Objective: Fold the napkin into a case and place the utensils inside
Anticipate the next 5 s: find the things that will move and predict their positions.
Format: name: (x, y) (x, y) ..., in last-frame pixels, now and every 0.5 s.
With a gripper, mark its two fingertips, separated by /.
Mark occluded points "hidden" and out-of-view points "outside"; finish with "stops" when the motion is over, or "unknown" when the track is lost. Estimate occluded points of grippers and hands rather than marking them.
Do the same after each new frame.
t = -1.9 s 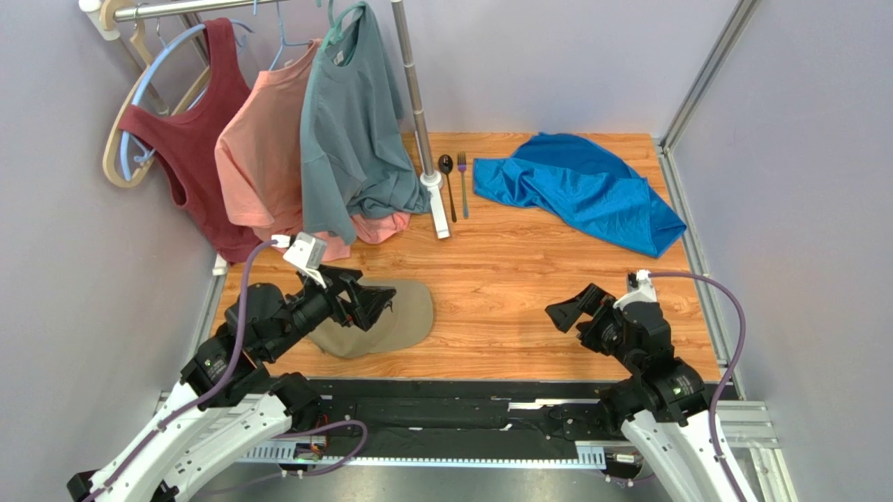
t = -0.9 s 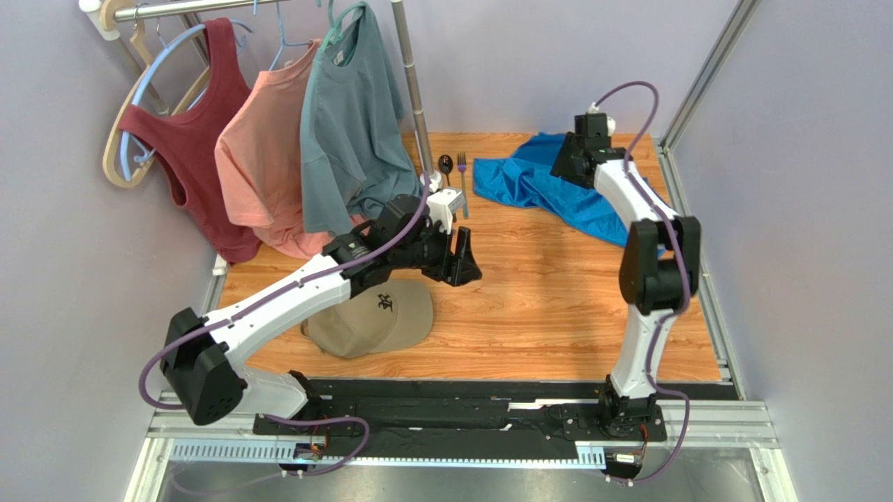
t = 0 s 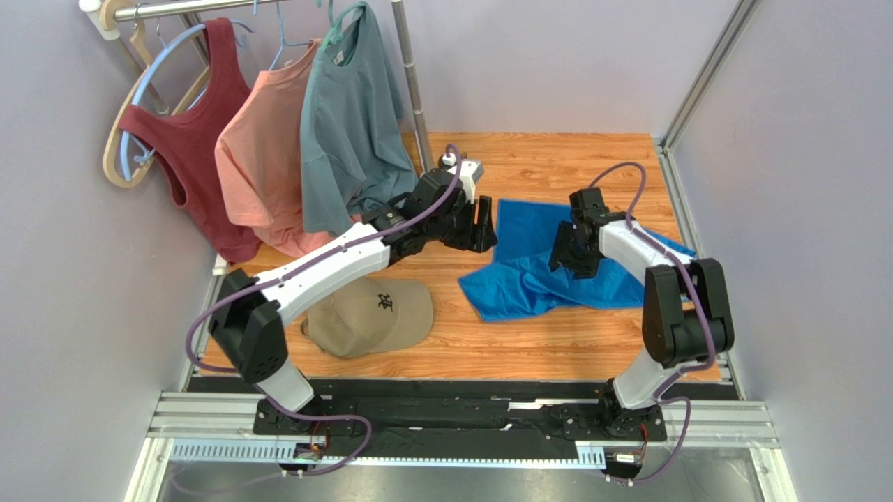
blue napkin: (572, 265) (569, 273) (569, 273) (569, 273) (571, 273) (565, 276) (565, 277) (566, 278) (567, 278) (575, 267) (590, 217)
robot's left gripper: (474, 237)/(496, 242) (453, 278)/(467, 282) (455, 301)/(469, 305) (457, 295)/(470, 299) (467, 294)/(467, 294) (459, 309)/(459, 309) (464, 316)/(464, 316) (465, 317)/(465, 317) (465, 317)/(465, 317) (465, 303)/(465, 303) (475, 205)/(475, 205)
robot's right gripper: (555, 269)/(575, 276) (588, 223)/(614, 234) (590, 226)/(616, 236) (589, 226)/(614, 236) (595, 226)/(621, 236) (615, 216)/(626, 220) (611, 217)/(623, 221) (608, 224)/(620, 228) (614, 225)/(615, 225) (623, 218)/(623, 218) (746, 145)/(746, 145)

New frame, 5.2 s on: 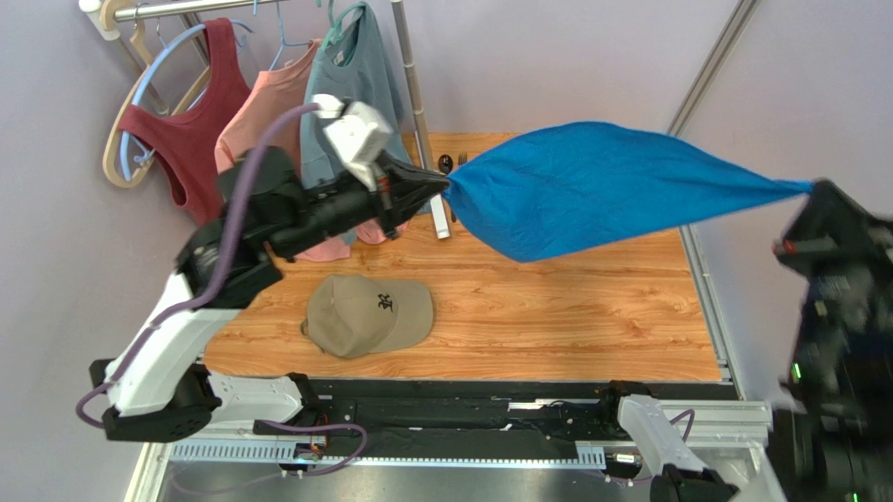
blue napkin: (597, 187) (586, 317) (561, 285) (561, 233) (562, 231) (560, 232) (559, 231) (561, 235) (560, 240) (559, 255) (561, 271)
robot's left gripper: (450, 180)/(450, 180) (443, 139)/(443, 139) (490, 140)/(490, 140) (492, 148)/(492, 148) (492, 149)/(492, 149) (492, 141)/(492, 141) (469, 126)/(493, 129) (486, 138)/(505, 142) (498, 254)/(501, 254) (478, 318)/(484, 319) (536, 243)/(542, 243)
robot's right gripper: (825, 178)/(825, 178) (811, 219)/(811, 219) (677, 165)/(677, 165) (661, 165)/(661, 165) (665, 165)/(665, 165) (663, 166)/(663, 166) (652, 140)/(665, 149) (642, 183)/(662, 197) (605, 242)/(620, 252) (616, 295)/(632, 305) (582, 186)/(603, 195)

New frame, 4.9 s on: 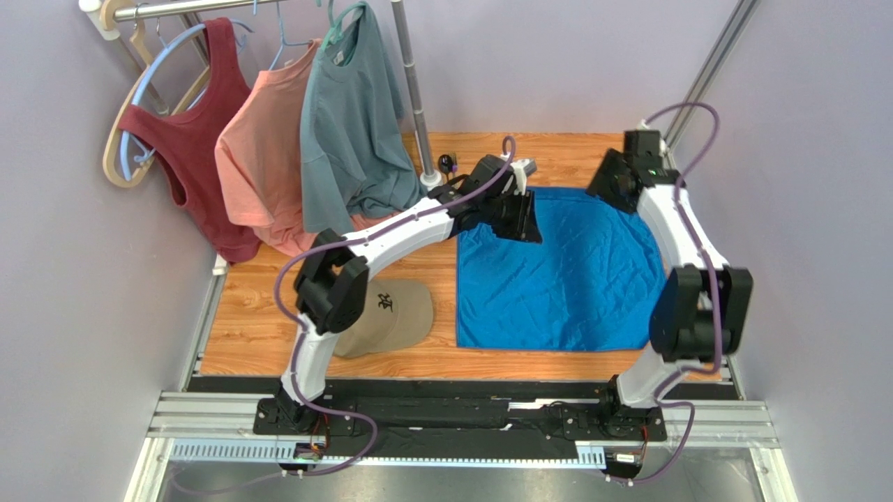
robot's left gripper: (534, 242)/(541, 243) (521, 275)/(525, 275) (522, 277)/(525, 277) (523, 278)/(526, 278) (522, 279)/(526, 280) (528, 257)/(534, 258) (531, 282)/(537, 283) (525, 289)/(531, 290) (526, 259)/(532, 260) (479, 217)/(483, 217) (474, 208)/(478, 207)
robot's right gripper: (592, 194)/(614, 205) (550, 200)/(570, 203) (546, 193)/(566, 195) (548, 204)/(567, 206) (545, 169)/(565, 174) (582, 178)/(605, 185) (582, 205)/(603, 212) (601, 161)/(622, 170) (603, 214)/(624, 227) (544, 253)/(558, 259) (533, 271)/(547, 277)

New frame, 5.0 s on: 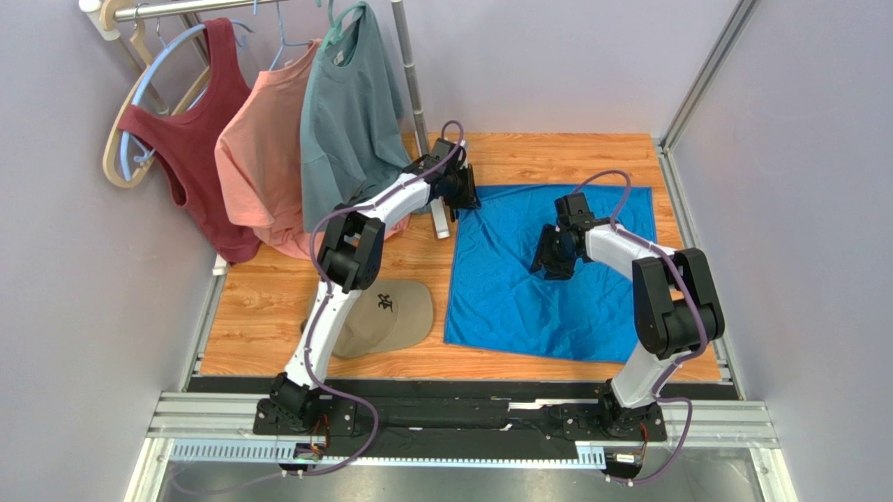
blue napkin: (557, 275) (561, 283) (559, 279) (545, 255) (534, 235) stops
robot's left gripper: (474, 206)/(478, 205) (471, 158)/(481, 154) (537, 216)/(545, 218) (513, 251)/(522, 254) (530, 258)/(538, 260) (537, 266)/(545, 268) stops
robot's right gripper: (533, 272)/(547, 277) (542, 283)/(560, 290) (578, 285)/(599, 297) (535, 246)/(553, 258) (611, 286)/(624, 300) (613, 302)/(618, 308) (582, 239)/(593, 249) (586, 252)/(599, 263) (582, 245)/(590, 251) stops

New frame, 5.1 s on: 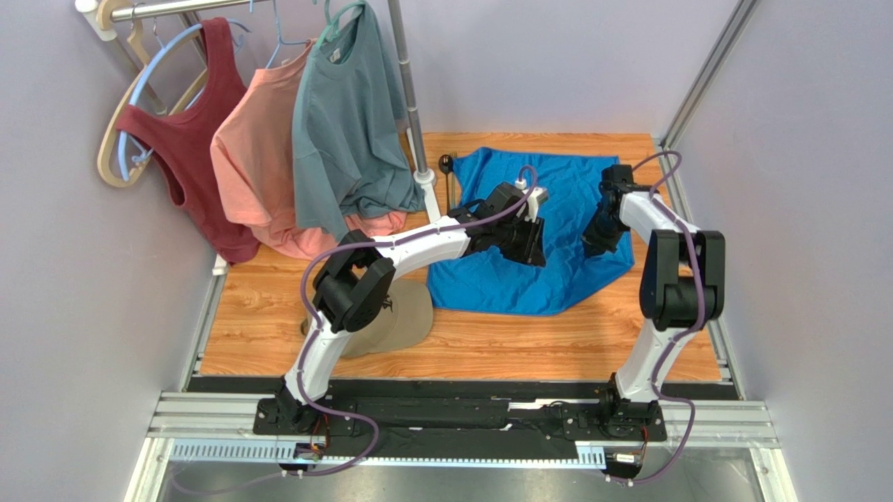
blue napkin: (532, 231) (536, 239) (536, 241) (543, 243) (562, 244) stops
robot's left gripper: (538, 263)/(545, 265) (538, 262)/(545, 263) (521, 247)/(528, 248) (538, 267)/(545, 266) (539, 268)/(552, 268) (490, 256)/(507, 258) (475, 278)/(487, 279) (478, 272)/(488, 273) (469, 270)/(489, 270) (447, 281)/(466, 281) (443, 295)/(458, 295)
robot's right gripper: (589, 254)/(589, 254) (614, 305)/(635, 323) (584, 216)/(602, 229) (586, 217)/(603, 230) (606, 226)/(626, 242) (636, 280)/(659, 309) (664, 330)/(673, 353) (662, 335)/(667, 346) (661, 336)/(665, 345) (665, 339)/(665, 339) (665, 337)/(665, 337)

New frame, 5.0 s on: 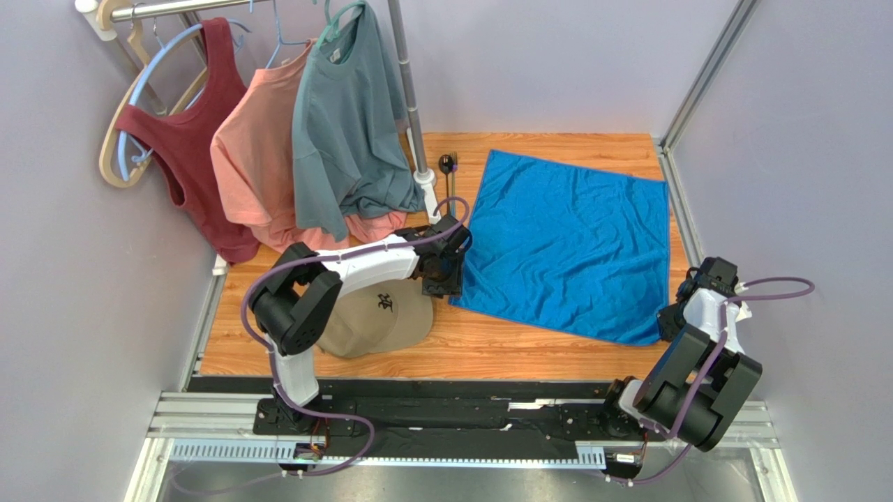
blue napkin: (567, 248) (567, 248) (564, 250) (565, 257) (566, 268) (562, 272) (568, 260) (583, 220) (568, 245) (566, 265) (568, 248)
robot's left gripper: (443, 295)/(458, 295) (448, 297)/(460, 296) (452, 296)/(452, 296) (455, 285)/(455, 285) (451, 286)/(451, 286) (450, 284)/(450, 284) (463, 234)/(463, 234) (450, 137)/(450, 137) (435, 108)/(435, 108) (494, 143)/(494, 143) (500, 150)/(500, 150)
robot's right gripper: (665, 337)/(665, 337) (665, 335)/(665, 335) (664, 336)/(664, 336) (688, 321)/(688, 321) (692, 331)/(692, 331) (696, 331)/(696, 332) (706, 290)/(706, 290) (800, 200)/(800, 200) (769, 203)/(769, 203) (710, 215)/(710, 215) (687, 205)/(687, 205)

